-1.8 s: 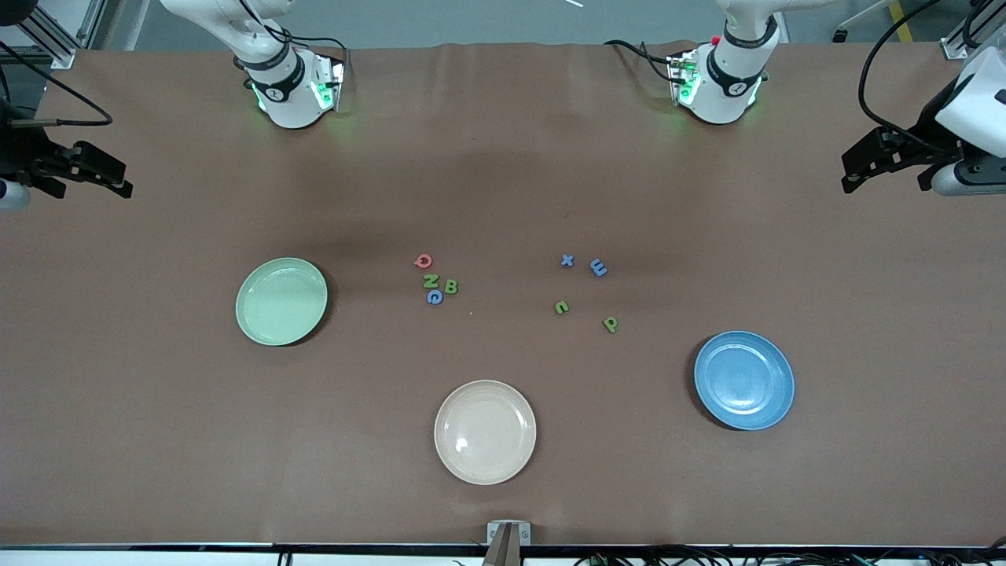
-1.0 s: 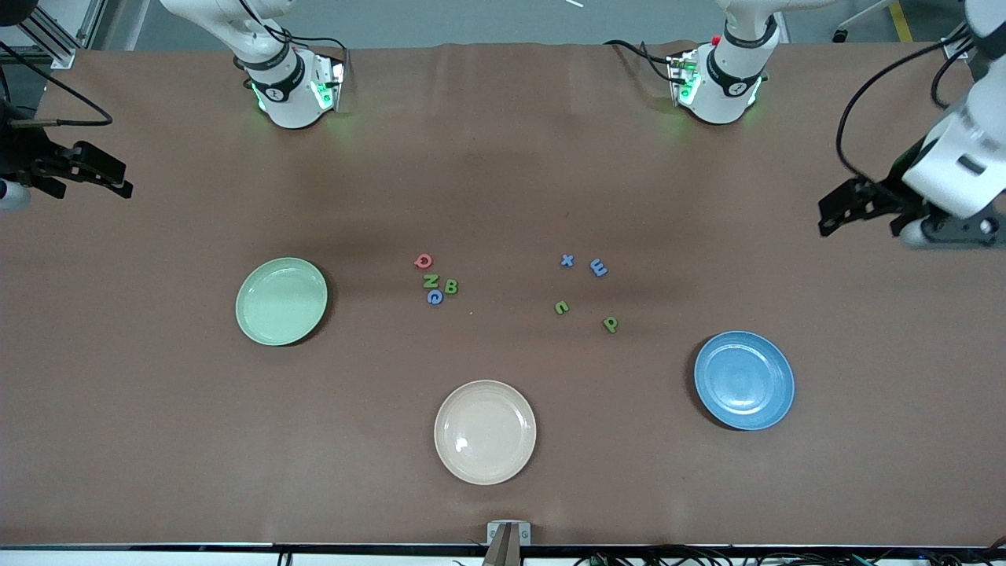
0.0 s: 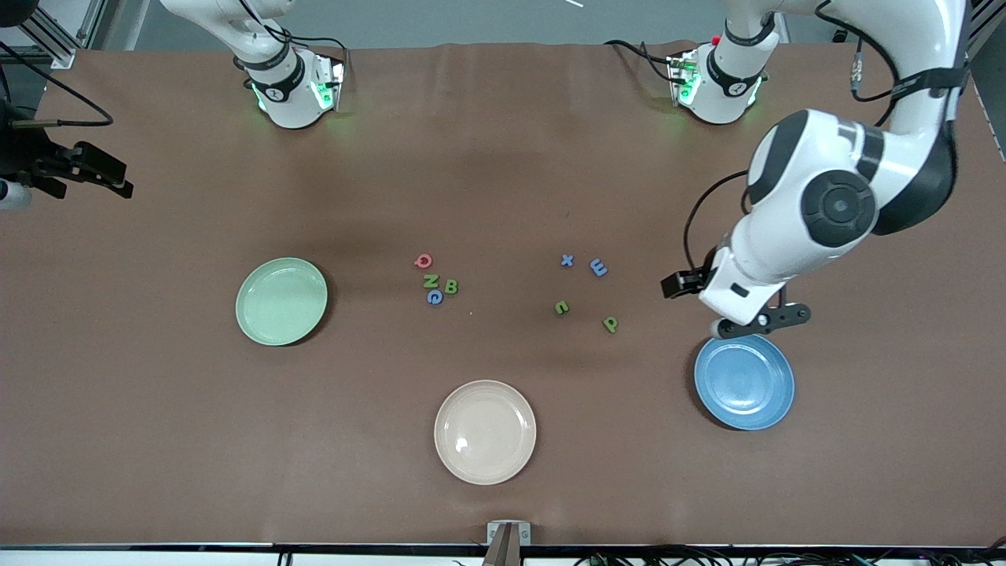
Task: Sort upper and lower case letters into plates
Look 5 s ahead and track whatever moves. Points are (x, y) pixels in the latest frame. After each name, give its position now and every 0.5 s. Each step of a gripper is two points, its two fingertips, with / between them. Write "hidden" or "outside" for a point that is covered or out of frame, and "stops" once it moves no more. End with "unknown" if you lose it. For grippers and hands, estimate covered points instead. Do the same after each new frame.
green letter p: (610, 324) (610, 324) hidden hidden hidden hidden hidden hidden hidden hidden (725, 366)
robot's left gripper: (674, 293)/(725, 283) (620, 319)/(660, 299) (601, 337)/(630, 315) (600, 340)/(627, 320) (600, 333)/(620, 318) (618, 337)/(627, 330) (659, 343)/(670, 337) (740, 369)/(752, 365) (726, 378)/(753, 370) (702, 376)/(743, 363) (623, 347)/(665, 337)
robot's right gripper: (68, 194)/(130, 193) (69, 194)/(130, 193) (69, 194)/(130, 193) (67, 192)/(129, 191) (71, 209)/(131, 209) (118, 264)/(171, 268) (238, 285)/(282, 300) (339, 295)/(377, 313) (376, 305)/(411, 321) (400, 308)/(431, 324) (417, 301)/(444, 315)

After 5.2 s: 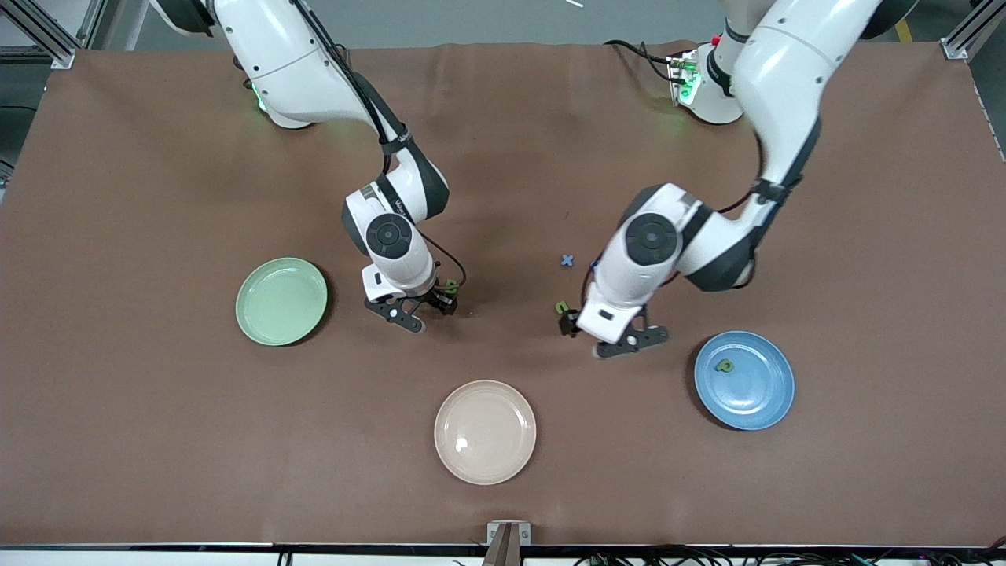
green letter u: (561, 307) hidden hidden hidden hidden hidden hidden hidden hidden hidden (725, 393)
robot's left gripper: (574, 334)/(615, 323) (562, 330)/(594, 318) (549, 319)/(576, 307) (543, 314)/(566, 303) (548, 313)/(558, 308) (594, 361)/(604, 354) (693, 401)/(703, 394) (721, 394)/(730, 387) (725, 395)/(746, 380) (673, 374)/(708, 350) (629, 335)/(659, 317)
robot's right gripper: (418, 296)/(445, 310) (420, 294)/(446, 307) (424, 293)/(448, 305) (433, 293)/(446, 300) (424, 295)/(437, 301) (347, 300)/(361, 305) (282, 290)/(297, 293) (270, 287)/(284, 290) (276, 284)/(290, 287) (266, 286)/(300, 292) (323, 281)/(361, 292)

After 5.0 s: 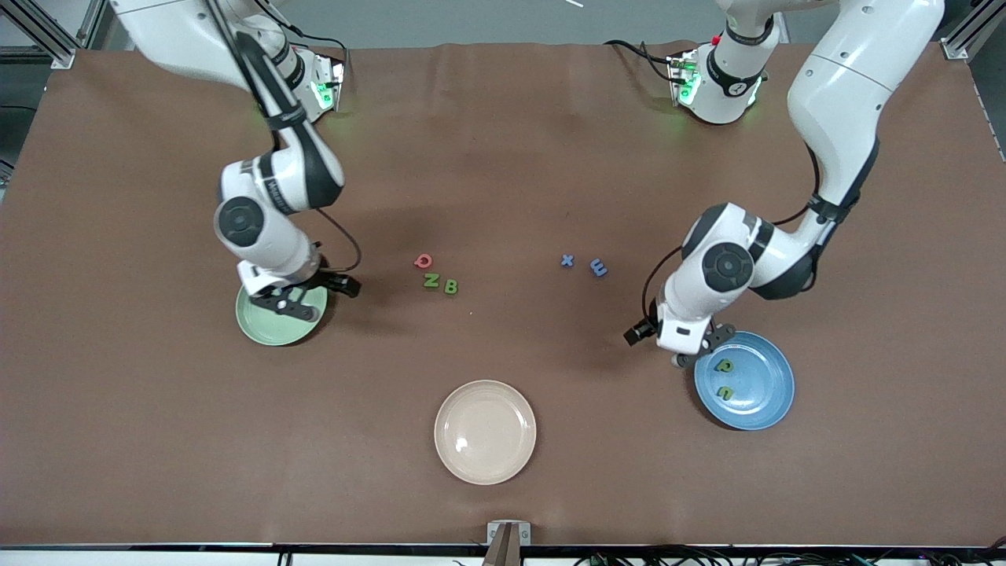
blue letter m: (597, 267) (597, 267) hidden hidden hidden hidden hidden hidden hidden hidden (761, 362)
green letter N: (431, 281) (431, 281) hidden hidden hidden hidden (427, 283) (415, 287) (372, 294) hidden hidden
robot's left gripper: (633, 339)/(663, 320) (592, 302)/(617, 288) (587, 291)/(610, 278) (588, 281)/(608, 269) (587, 277)/(605, 266) (590, 275)/(599, 269) (638, 328)/(648, 322) (718, 368)/(729, 363) (756, 369)/(769, 363) (740, 375)/(778, 360) (661, 333)/(697, 321)
robot's right gripper: (314, 282)/(352, 293) (378, 277)/(416, 288) (393, 285)/(429, 295) (402, 283)/(438, 293) (409, 277)/(446, 287) (413, 277)/(446, 285) (418, 279)/(443, 284) (420, 282)/(437, 286) (374, 295)/(391, 298) (286, 299)/(305, 300) (278, 296)/(295, 298)

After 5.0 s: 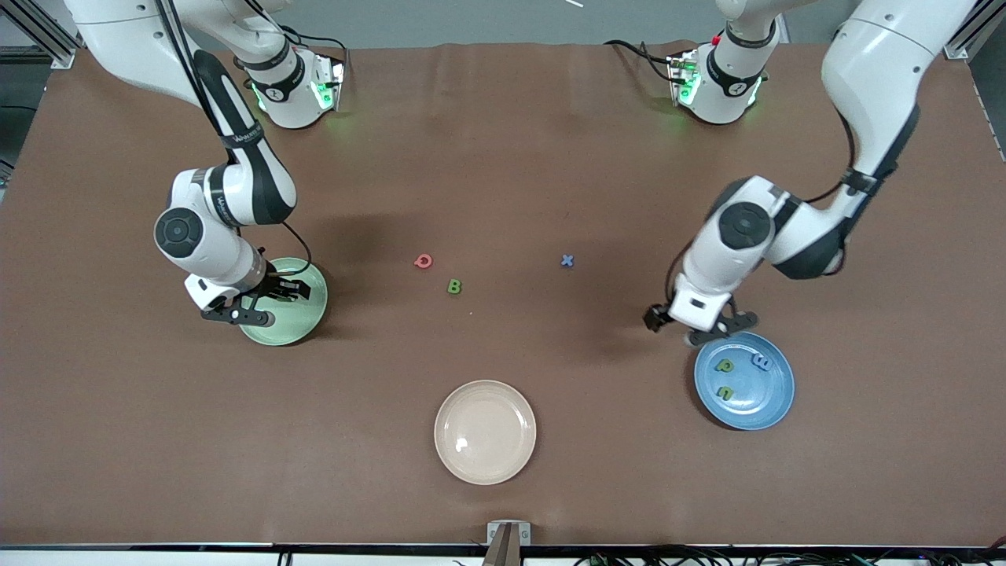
robot's left gripper: (657, 330)/(693, 318) (594, 282)/(629, 273) (550, 250)/(581, 242) (550, 253)/(578, 246) (550, 251)/(576, 250) (552, 254)/(578, 257) (556, 258)/(581, 262) (556, 259)/(580, 263) (559, 263)/(570, 265) (586, 298)/(598, 298) (632, 352)/(645, 350)
robot's right gripper: (278, 296)/(296, 298) (286, 298)/(303, 299) (291, 296)/(308, 298) (291, 295)/(310, 296) (280, 294)/(318, 297) (266, 295)/(306, 297) (262, 296)/(302, 299) (262, 297)/(302, 300) (260, 297)/(301, 300) (262, 297)/(302, 302) (339, 277)/(377, 289)

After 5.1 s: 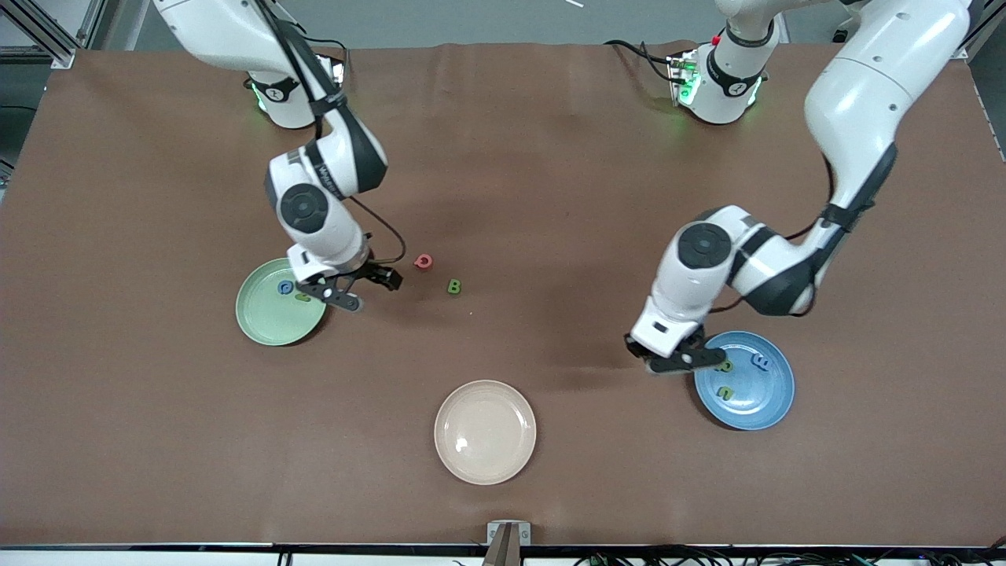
robot's left gripper: (646, 360)/(659, 358) (726, 387)/(739, 385) (743, 391)/(756, 390) (733, 396)/(773, 393) (747, 405)/(793, 398) (788, 397)/(842, 391) (805, 372)/(867, 365) (863, 317)/(935, 313) (918, 248)/(995, 248) (904, 202)/(979, 202) (883, 186)/(953, 186)
robot's right gripper: (352, 272)/(390, 286) (395, 258)/(426, 278) (407, 255)/(431, 276) (416, 259)/(430, 271) (420, 260)/(430, 269) (369, 276)/(381, 284) (270, 300)/(284, 305) (256, 310)/(269, 314) (257, 310)/(271, 314) (258, 303)/(295, 317) (353, 288)/(389, 305)

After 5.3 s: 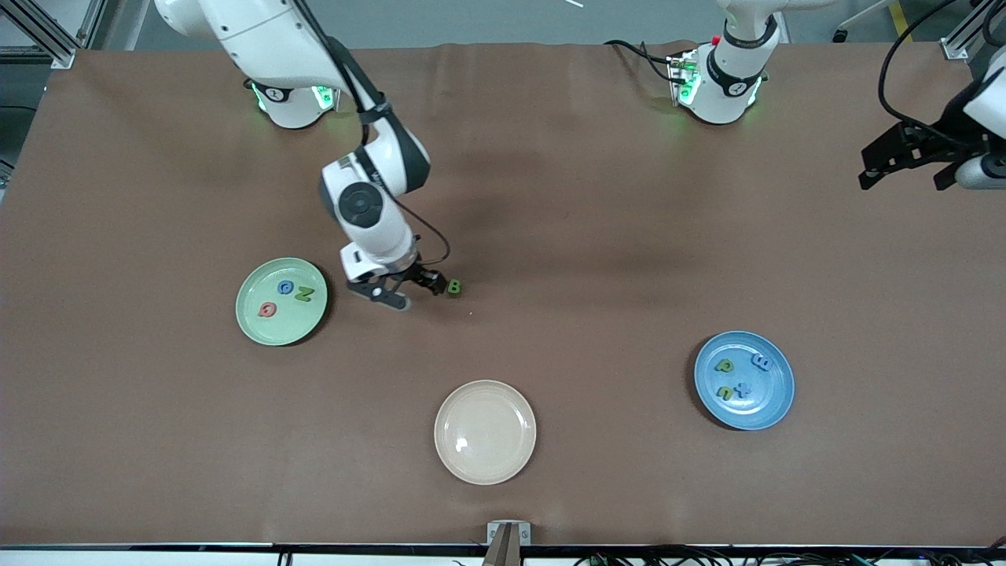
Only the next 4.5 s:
green letter B: (454, 286) (454, 286) (454, 286) (454, 286) (445, 290) (393, 308) (310, 323) (274, 323) stops
robot's right gripper: (399, 277)/(435, 291) (431, 282)/(464, 291) (441, 281)/(467, 288) (446, 280)/(467, 285) (446, 284)/(459, 287) (394, 305)/(407, 308) (300, 318)/(314, 320) (264, 317)/(277, 318) (278, 312)/(292, 313) (260, 314)/(299, 317)

